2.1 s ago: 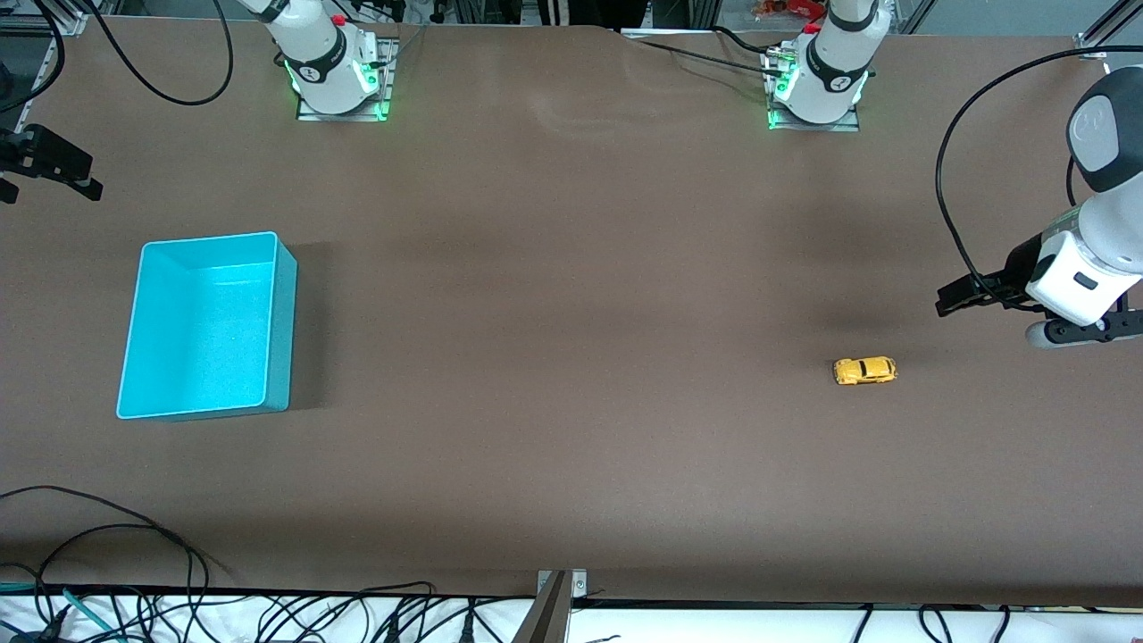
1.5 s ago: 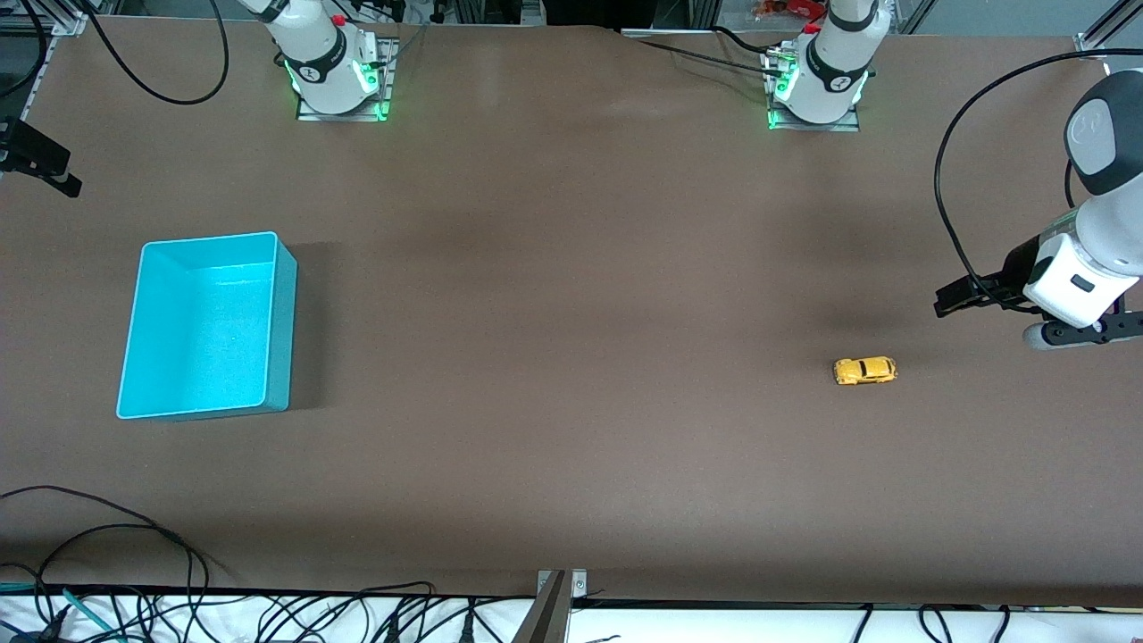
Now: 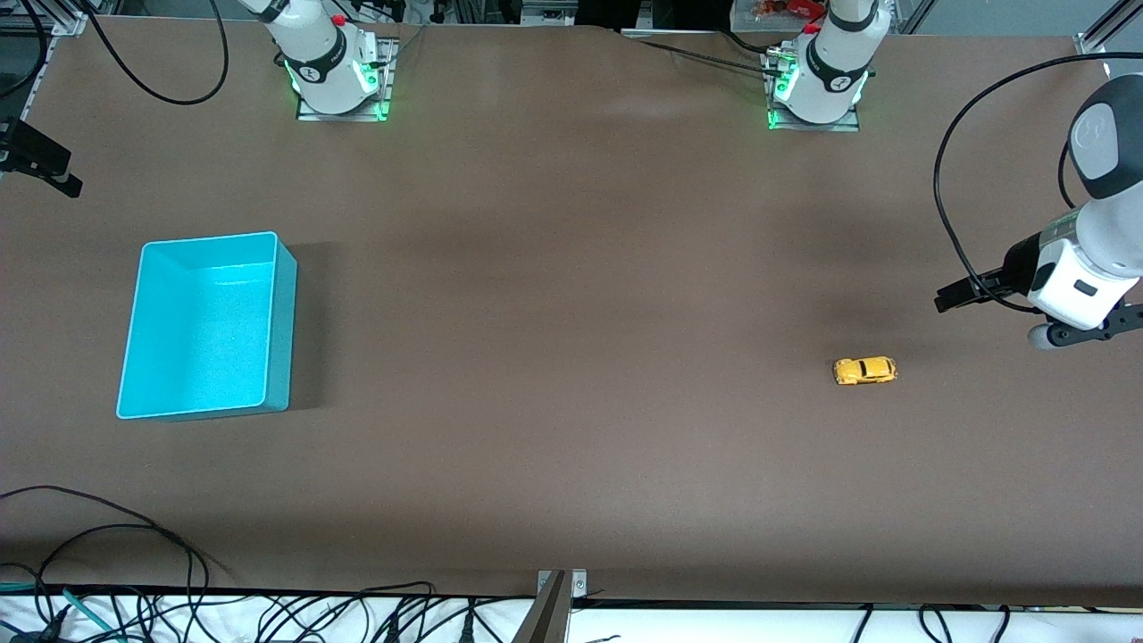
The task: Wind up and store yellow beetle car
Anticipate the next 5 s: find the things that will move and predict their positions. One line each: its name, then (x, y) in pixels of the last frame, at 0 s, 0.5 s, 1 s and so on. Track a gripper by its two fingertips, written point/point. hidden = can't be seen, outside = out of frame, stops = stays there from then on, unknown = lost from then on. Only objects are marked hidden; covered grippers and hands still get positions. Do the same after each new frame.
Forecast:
robot's left gripper: (939, 304)/(996, 291) (933, 314)/(984, 290) (924, 330)/(968, 300) (923, 328)/(968, 299) (919, 374)/(927, 324) (906, 375)/(898, 327) (893, 377)/(879, 332) (886, 385)/(871, 341) (877, 386)/(864, 342) (872, 383)/(862, 348) (869, 379)/(863, 358)

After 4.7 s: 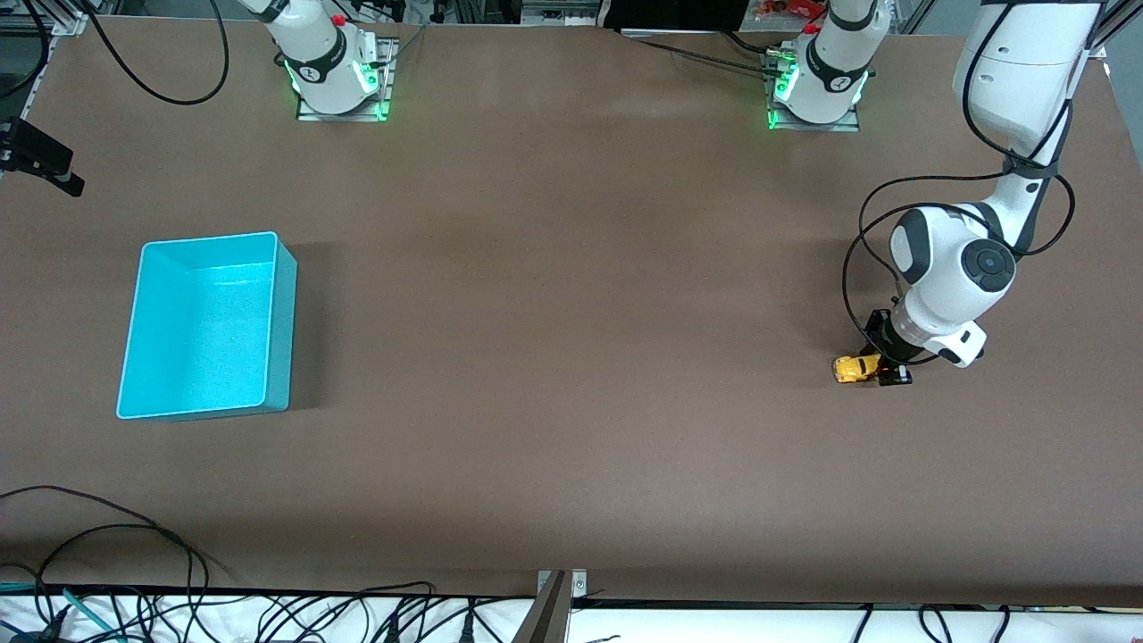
yellow toy beetle car: (863, 370) (840, 370) (821, 369) (812, 366) (843, 371) (865, 373) (886, 375) (898, 377) (905, 377) (875, 375) (736, 365)
robot's left gripper: (869, 379)/(863, 356) (863, 380)/(857, 359) (813, 377)/(811, 356) (815, 377)/(813, 357) (847, 381)/(843, 360) (869, 383)/(865, 363) (890, 386)/(886, 365) (906, 387)/(902, 367) (911, 388)/(906, 367) (914, 391)/(908, 367) (928, 411)/(917, 368)

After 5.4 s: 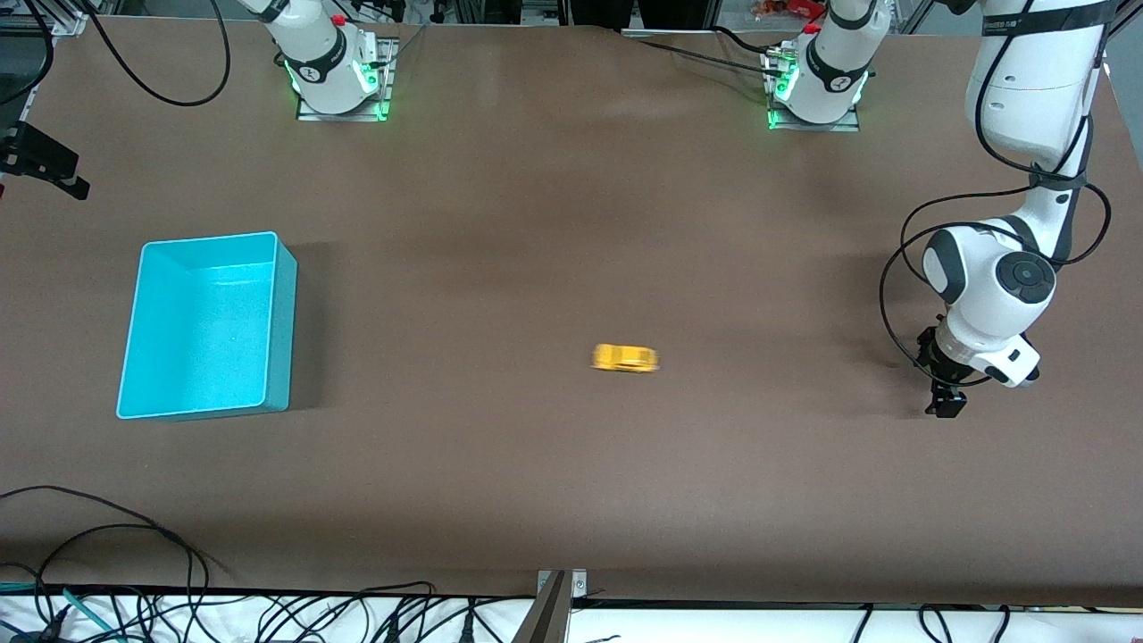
yellow toy beetle car: (625, 357) (470, 342) (341, 329) stops
robot's left gripper: (928, 412)/(917, 368) (938, 403)/(940, 356) (954, 386)/(976, 340) (951, 343)/(998, 315) (921, 316)/(978, 305) (941, 288)/(1003, 283) (921, 280)/(984, 284) (911, 295)/(974, 295) (917, 295)/(981, 295) stops
robot's right gripper: (1, 190)/(80, 189) (1, 190)/(80, 189) (1, 190)/(80, 189) (0, 190)/(80, 189) (59, 209)/(133, 202) (178, 258)/(242, 243) (236, 324)/(288, 291) (283, 375)/(315, 331) (325, 365)/(345, 320) (332, 338)/(346, 294) (336, 340)/(344, 296)

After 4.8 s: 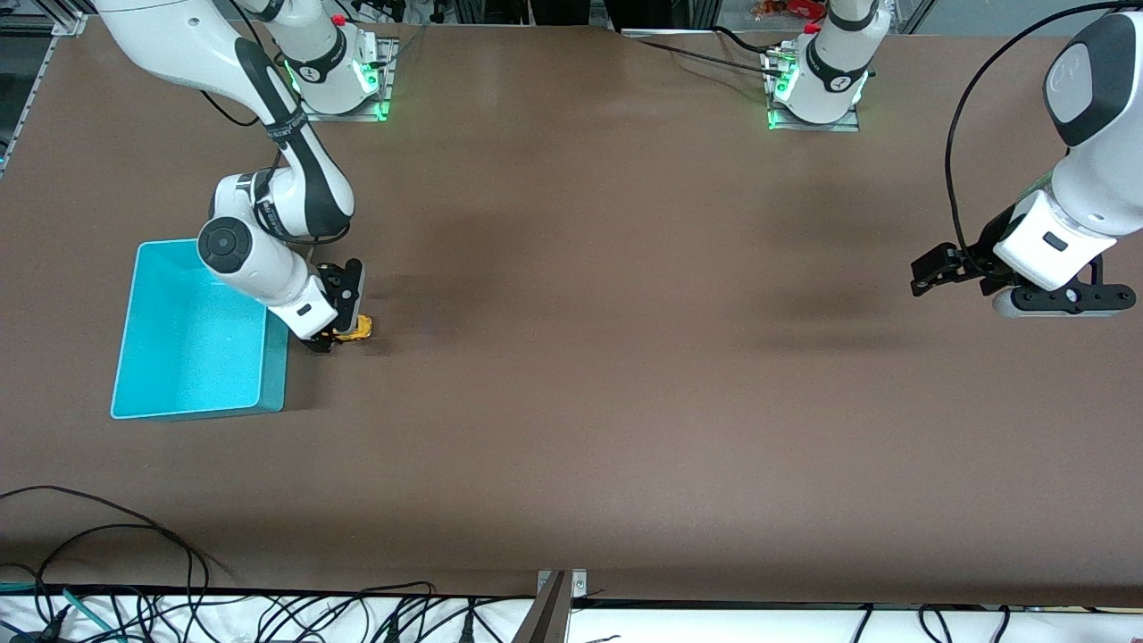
yellow toy beetle car: (341, 329) (341, 328) (342, 327) (336, 320) (312, 302) (269, 289) (227, 294) (223, 293) (228, 291) stops
robot's right gripper: (334, 339)/(343, 294) (335, 340)/(342, 297) (334, 339)/(340, 302) (332, 329)/(335, 307) (309, 309)/(313, 285) (254, 299)/(258, 274) (217, 305)/(218, 281) (224, 302)/(223, 279) (241, 299)/(240, 277) (240, 300)/(238, 278) (229, 296)/(227, 275)

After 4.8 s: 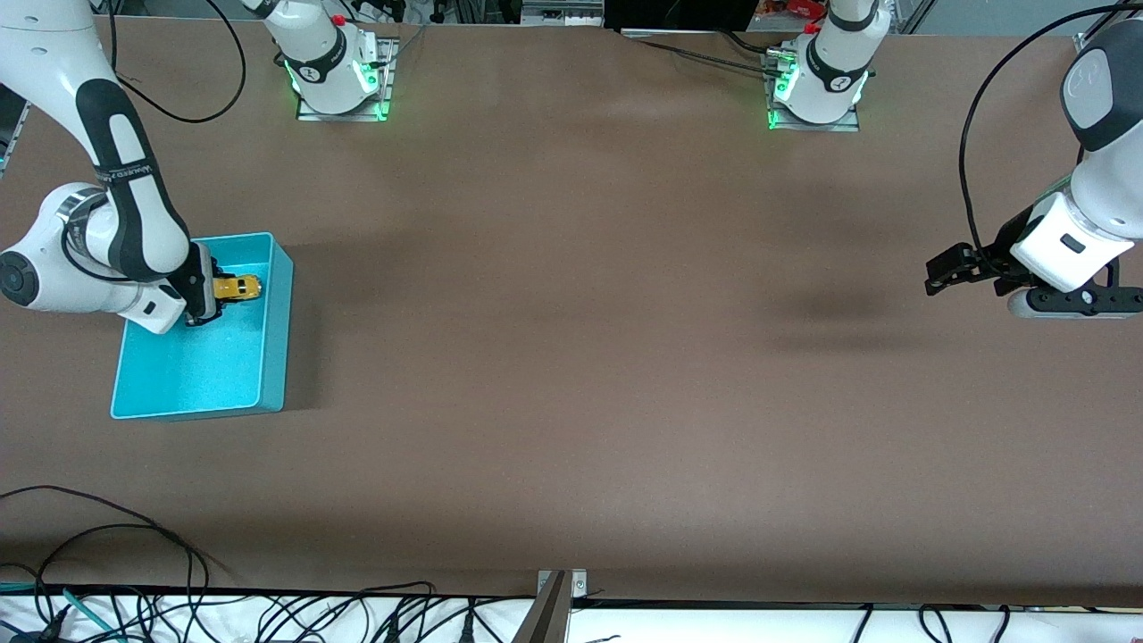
robot's right gripper: (230, 297)/(228, 275) (228, 305)/(226, 272) (209, 324)/(216, 275) (197, 306)/(229, 259) (214, 267)/(266, 238) (201, 243)/(264, 224) (153, 217)/(225, 199) (126, 213)/(199, 200) (109, 215)/(185, 203) (108, 220)/(183, 208) (84, 213)/(161, 203)

